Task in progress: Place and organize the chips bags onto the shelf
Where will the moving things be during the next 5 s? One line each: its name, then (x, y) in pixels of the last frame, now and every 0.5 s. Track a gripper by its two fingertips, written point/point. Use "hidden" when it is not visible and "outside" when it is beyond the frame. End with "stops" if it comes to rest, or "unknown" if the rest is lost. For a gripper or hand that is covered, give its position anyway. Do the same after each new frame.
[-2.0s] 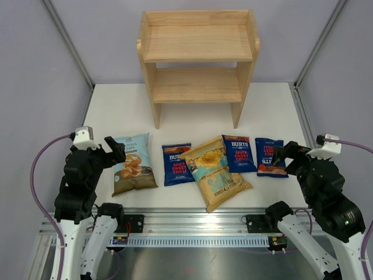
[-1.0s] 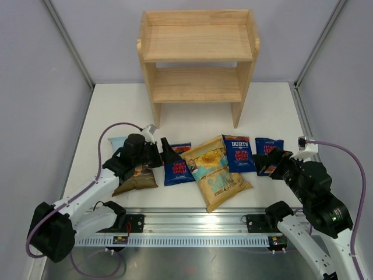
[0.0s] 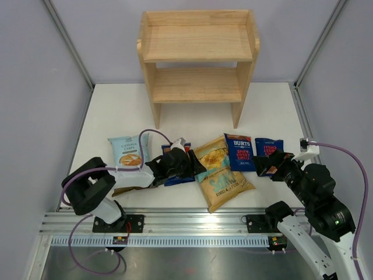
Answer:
yellow and teal chips bag: (218, 172) (207, 168) (194, 156) (197, 150) (206, 149) (210, 142) (211, 123) (207, 97) (193, 78) (178, 76) (176, 77)
robot's left gripper: (196, 172)/(205, 169) (192, 167)/(192, 166) (181, 157)/(181, 157) (182, 153)/(182, 153) (191, 153)/(191, 153) (176, 150)/(185, 147) (126, 149)/(146, 144) (110, 161)/(131, 160) (102, 162)/(121, 160) (100, 163)/(118, 160) (98, 163)/(117, 160)
robot's right gripper: (253, 157)/(271, 159) (249, 159)/(266, 160) (227, 167)/(239, 170) (218, 167)/(222, 168) (219, 167)/(220, 167) (223, 161)/(223, 162) (220, 136)/(220, 137) (215, 108)/(215, 111) (191, 88)/(191, 91) (174, 85)/(175, 88) (174, 84)/(178, 98)

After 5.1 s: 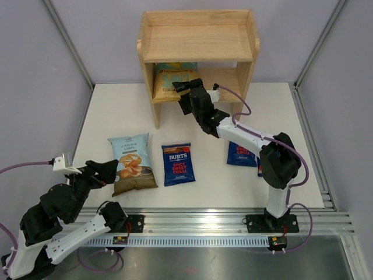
light blue cassava chips bag: (133, 164) (133, 164) (133, 164) (134, 163) (139, 161) (138, 158) (142, 149) (141, 139) (144, 139) (168, 132) (196, 120)
robot's left gripper: (98, 164)/(116, 160) (114, 158)/(138, 154) (107, 160)/(125, 148) (114, 168)/(128, 156) (128, 161)/(133, 156) (130, 161)/(131, 158) (133, 150)/(133, 148) (131, 142)/(130, 140) (132, 142)/(131, 140) (130, 149)/(131, 138) (120, 154)/(130, 144)
robot's right gripper: (175, 84)/(180, 99) (192, 97)/(200, 113) (219, 139)/(234, 139) (211, 172)/(221, 161) (211, 175)/(220, 163) (200, 173)/(210, 170) (182, 177)/(189, 177) (153, 174)/(159, 169) (152, 165)/(156, 162) (175, 160)/(179, 158) (204, 144)/(206, 143)

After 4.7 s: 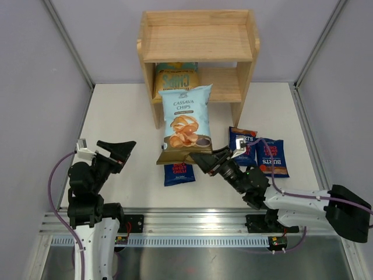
light blue cassava chips bag: (186, 125) (204, 116) (211, 92) (215, 79) (217, 75) (219, 81) (220, 80) (220, 74) stops
robot's left gripper: (128, 152)/(134, 141) (115, 152)/(129, 146) (115, 155)/(133, 151) (118, 157)/(137, 156) (120, 158)/(138, 159) (120, 158)/(138, 159) (121, 158)/(139, 159) (121, 158)/(139, 159) (121, 158)/(139, 159) (125, 155)/(142, 152) (150, 164)/(164, 158)
robot's right gripper: (191, 153)/(193, 150) (207, 139)/(209, 138) (214, 111)/(215, 112) (221, 93)/(221, 96) (225, 89)/(224, 92) (228, 95)/(228, 101) (228, 96)/(228, 99) (229, 88)/(229, 92) (237, 85)/(234, 96) (240, 87)/(239, 104) (244, 114)/(252, 127)

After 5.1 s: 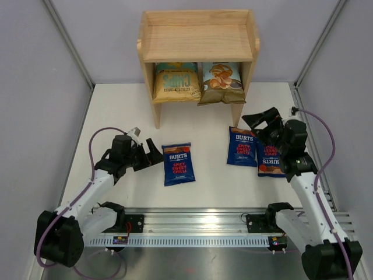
dark blue Burts chips bag: (178, 164) (178, 164) (177, 166) (175, 162) (172, 150) (176, 147) (177, 151) (177, 159) (173, 151) (168, 135) (162, 130)
robot's left gripper: (150, 164)/(165, 158) (159, 166)/(173, 161) (169, 161)/(172, 160) (165, 157)/(165, 157) (163, 146)/(163, 146) (167, 143)/(167, 143) (158, 141)/(167, 146) (172, 159)/(176, 169) (170, 158)/(170, 158) (166, 140)/(166, 140) (159, 135)/(159, 135)
robot's right gripper: (244, 117)/(252, 129) (235, 144)/(244, 151) (235, 149)/(243, 154) (226, 163)/(231, 169) (199, 176)/(205, 175) (180, 158)/(184, 154) (179, 162)/(179, 161) (182, 171)/(182, 170) (184, 170)/(188, 159) (187, 168)/(191, 164) (177, 150)/(180, 144)

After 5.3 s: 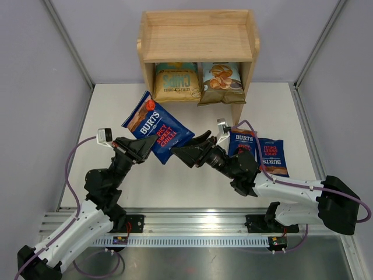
dark blue Burts chips bag: (157, 128) (161, 129) (166, 124) (186, 94) (223, 36) (225, 37) (230, 38) (232, 40) (233, 42) (231, 39) (231, 38)
robot's left gripper: (157, 135)/(157, 135) (160, 136)/(160, 136) (161, 136)/(160, 135) (129, 137)/(140, 134) (113, 147)/(133, 148) (117, 156)/(138, 160) (115, 157)/(134, 161) stops
robot's right gripper: (172, 148)/(174, 142) (172, 149)/(173, 143) (174, 141)/(175, 140) (194, 106)/(194, 106) (229, 38)/(229, 40) (227, 46)/(227, 48) (230, 42)/(230, 46) (236, 41)/(237, 56) (237, 54)/(237, 57) (234, 47)/(234, 50) (240, 41)/(239, 56)

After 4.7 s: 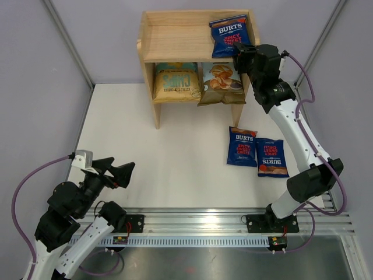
dark blue Burts chips bag: (242, 146) (242, 146) (242, 146) (242, 146) (242, 146) (240, 147) (234, 151) (209, 156) (194, 145) (180, 141) (173, 141)
robot's left gripper: (114, 158)/(133, 162) (114, 158)/(133, 162) (114, 157)/(134, 162) (148, 152)/(165, 155) (199, 146)/(212, 145) (225, 149)/(236, 146) (234, 150)/(235, 150) (206, 158)/(206, 158) (189, 147)/(189, 147) (175, 144)/(175, 144) (169, 145)/(169, 145)
robot's right gripper: (235, 44)/(234, 51) (241, 41)/(240, 58) (243, 69)/(247, 89) (245, 130)/(262, 139) (255, 158)/(269, 163) (251, 165)/(263, 170) (252, 169)/(263, 172) (236, 170)/(245, 176) (218, 164)/(220, 171) (197, 166)/(198, 163) (180, 156)/(182, 153)

